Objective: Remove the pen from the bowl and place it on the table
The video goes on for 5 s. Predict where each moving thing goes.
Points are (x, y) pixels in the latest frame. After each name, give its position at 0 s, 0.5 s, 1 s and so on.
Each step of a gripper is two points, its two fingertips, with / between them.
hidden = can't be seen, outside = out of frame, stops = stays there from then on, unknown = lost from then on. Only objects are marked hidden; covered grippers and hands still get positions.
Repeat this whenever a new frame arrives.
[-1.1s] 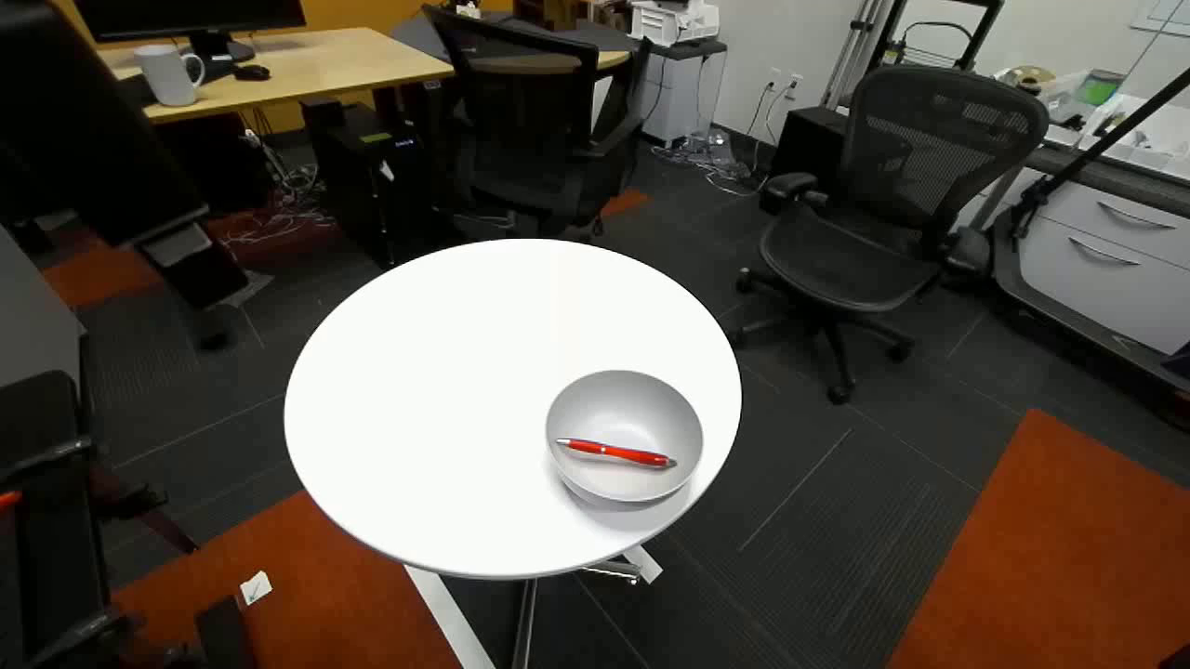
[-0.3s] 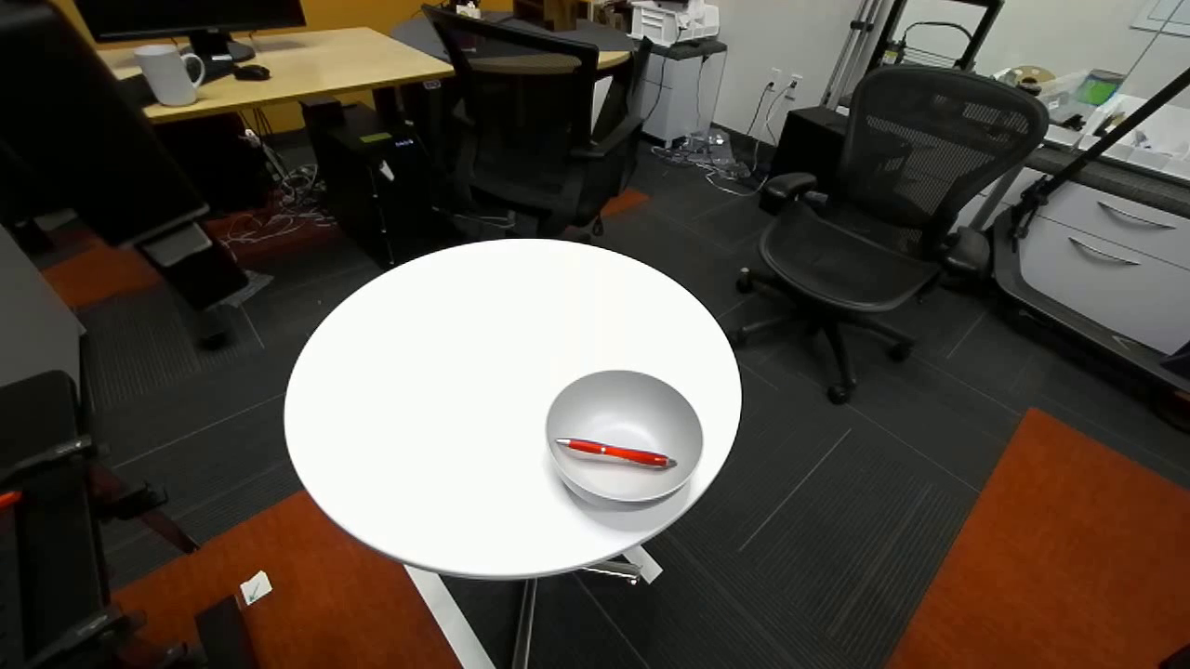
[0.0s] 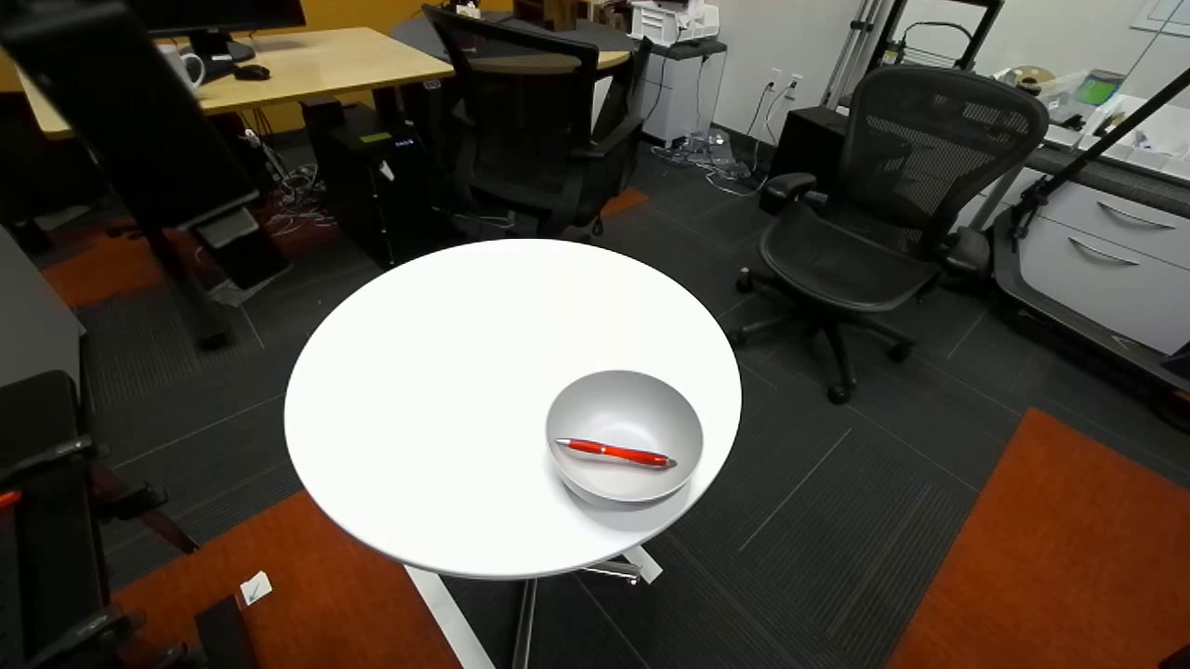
red pen: (615, 452) (615, 452) (615, 452) (615, 452) (615, 452) (615, 452) (615, 452) (615, 452) (620, 447) (634, 413) (625, 322)
gripper: (278, 267)/(208, 193) (483, 290)/(425, 214) (572, 353)/(537, 283) (610, 405)/(585, 334) (630, 435)/(610, 365) (633, 454)/(616, 387) (636, 469)/(622, 404) (630, 475)/(621, 430) (629, 461)/(627, 451) (649, 432)/(646, 422) (655, 320)/(650, 311)

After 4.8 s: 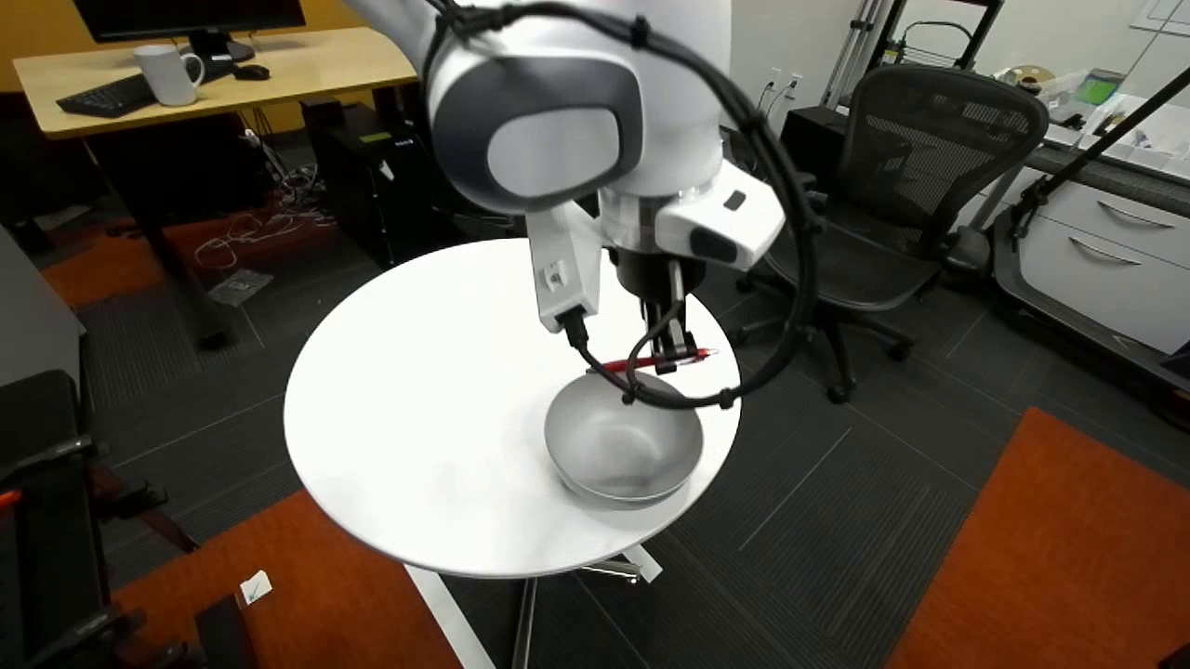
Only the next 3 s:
red pen: (651, 361) (586, 263) (508, 255) (468, 268) (444, 285) (425, 294) (409, 301)
gripper: (667, 369)/(663, 359) (607, 265)/(601, 259) (516, 249)/(509, 245) (483, 275)/(476, 272) (456, 285)/(448, 284) (431, 285)/(423, 285) (439, 283)/(408, 284)

